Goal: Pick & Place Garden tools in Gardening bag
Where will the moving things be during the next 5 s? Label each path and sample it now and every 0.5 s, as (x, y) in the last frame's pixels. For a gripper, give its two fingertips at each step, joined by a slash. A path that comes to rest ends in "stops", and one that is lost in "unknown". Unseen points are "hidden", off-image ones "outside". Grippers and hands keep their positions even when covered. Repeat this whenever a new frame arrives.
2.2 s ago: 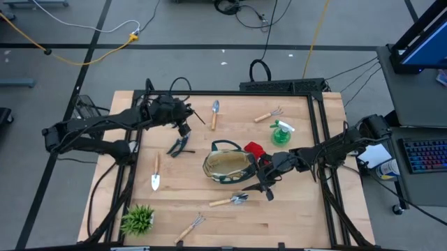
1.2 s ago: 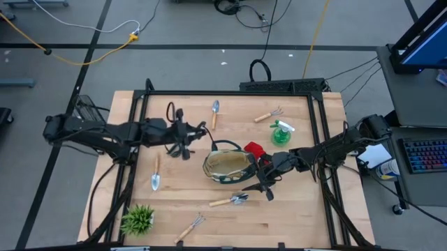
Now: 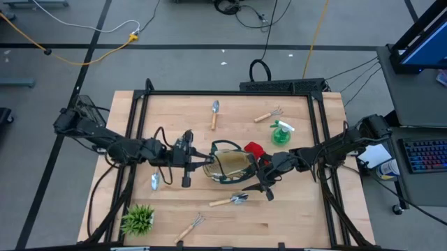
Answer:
dark garden wire coil: (219, 166) (221, 166) (223, 166) (225, 166) (222, 162) (217, 158) (211, 155) stops
green and beige gardening bag: (230, 165) (230, 165) (230, 165) (230, 165) (228, 163) (222, 161) (215, 160) (211, 158) stops
robot's left gripper: (214, 160)/(214, 162) (219, 167)/(218, 169) (221, 165)/(220, 167) (222, 158)/(222, 160) (221, 153)/(221, 155) (216, 156)/(216, 158) (215, 161)/(215, 163) (214, 156)/(214, 159) (217, 157)/(217, 159) (217, 155)/(217, 161) (221, 153)/(221, 159)
robot's right gripper: (241, 190)/(237, 182) (241, 190)/(237, 182) (241, 190)/(237, 182) (241, 190)/(238, 182) (241, 190)/(238, 182) (241, 190)/(238, 182) (241, 190)/(238, 182) (242, 190)/(238, 182) (242, 190)/(238, 182) (242, 190)/(238, 182) (236, 169)/(236, 161)

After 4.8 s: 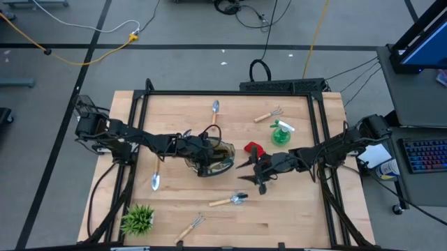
robot's left gripper: (220, 154)/(220, 160) (223, 155)/(223, 161) (225, 158)/(224, 164) (227, 158)/(226, 164) (225, 153)/(224, 159) (225, 147)/(224, 154) stops
robot's right gripper: (237, 177)/(236, 169) (236, 166)/(236, 157) (235, 156)/(236, 147) (240, 139)/(242, 131) (247, 126)/(249, 118) (250, 116)/(252, 109) (256, 104)/(259, 97) (259, 101)/(262, 95) (259, 109)/(260, 103) (261, 115)/(262, 109) (262, 118)/(263, 112)

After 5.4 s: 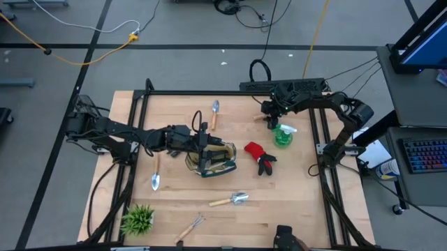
wooden-handled hand rake: (269, 114) (269, 113) (269, 109) (267, 106) (258, 108) (249, 115) (245, 126) (237, 134) (229, 143) (225, 148) (222, 152)
robot's left gripper: (224, 145)/(224, 152) (224, 147)/(224, 153) (224, 148)/(224, 155) (224, 147)/(223, 154) (217, 143)/(216, 150) (204, 138)/(204, 145) (188, 142)/(188, 148) (176, 150)/(177, 156) (179, 152)/(180, 158) (184, 153)/(184, 159) (190, 153)/(190, 159)
robot's right gripper: (263, 118)/(264, 112) (264, 116)/(264, 114) (263, 111)/(263, 108) (261, 104)/(262, 101) (252, 107)/(253, 104) (239, 115)/(239, 111) (235, 129)/(235, 125) (222, 140)/(222, 136) (215, 145)/(215, 142) (215, 151)/(214, 147) (218, 155)/(218, 151)

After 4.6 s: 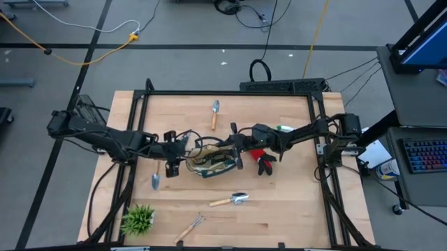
green and beige gardening bag: (211, 158) (214, 156) (217, 155) (219, 154) (220, 153) (228, 152) (232, 152) stops
wooden-handled hand rake: (224, 149) (221, 153) (223, 152) (224, 150) (226, 149) (232, 146) (235, 149) stops
robot's left gripper: (186, 153)/(186, 159) (190, 153)/(190, 159) (191, 151)/(191, 157) (195, 151)/(196, 157) (196, 151)/(196, 157) (204, 148)/(204, 155) (204, 147)/(204, 154) (203, 147)/(203, 154) (189, 144)/(191, 149) (184, 139)/(187, 144) (182, 143)/(185, 147)
robot's right gripper: (215, 151)/(215, 147) (218, 155)/(218, 152) (219, 161)/(218, 157) (222, 158)/(221, 154) (223, 151)/(222, 147) (229, 148)/(229, 145) (233, 153)/(233, 149) (234, 152)/(233, 145) stops

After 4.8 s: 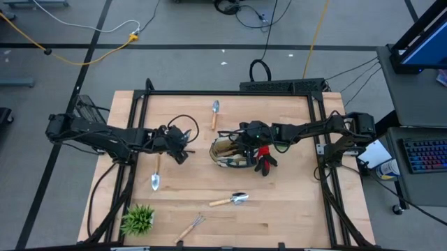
dark green pruning shears: (180, 144) (180, 144) (180, 144) (180, 144) (180, 144) (181, 143) (184, 142) (191, 138) (200, 133) (207, 129) (211, 129)
robot's left gripper: (183, 141)/(186, 145) (183, 145)/(186, 149) (181, 146)/(184, 150) (178, 147)/(181, 151) (177, 147)/(180, 151) (179, 148)/(180, 150) (183, 147)/(185, 148) (191, 142)/(192, 144) (201, 136)/(202, 138) (206, 132)/(207, 135) (209, 131)/(210, 133)
robot's right gripper: (232, 151)/(231, 144) (231, 151)/(230, 144) (230, 153)/(228, 146) (227, 158)/(225, 150) (223, 159)/(222, 152) (222, 159)/(221, 151) (223, 158)/(222, 150) (228, 157)/(227, 150) stops

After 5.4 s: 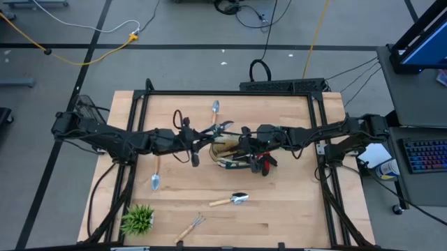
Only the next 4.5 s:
green and beige gardening bag: (234, 152) (235, 152) (235, 152) (236, 152) (236, 152) (235, 151) (233, 151) (231, 151) (227, 150) (222, 150)
dark green pruning shears: (214, 132) (221, 138) (227, 142) (235, 146) (238, 145) (236, 141) (233, 142) (231, 148) (228, 147) (222, 148)
robot's left gripper: (213, 137)/(214, 139) (221, 143)/(221, 146) (226, 145)/(226, 148) (237, 152)/(237, 155) (236, 148)/(236, 151) (234, 145)/(235, 147) (230, 145)/(231, 148) (227, 151)/(228, 154) (222, 146)/(222, 148) (214, 146)/(215, 148)
robot's right gripper: (232, 159)/(230, 152) (240, 159)/(238, 151) (251, 159)/(249, 151) (252, 158)/(251, 151) (255, 160)/(254, 152) stops

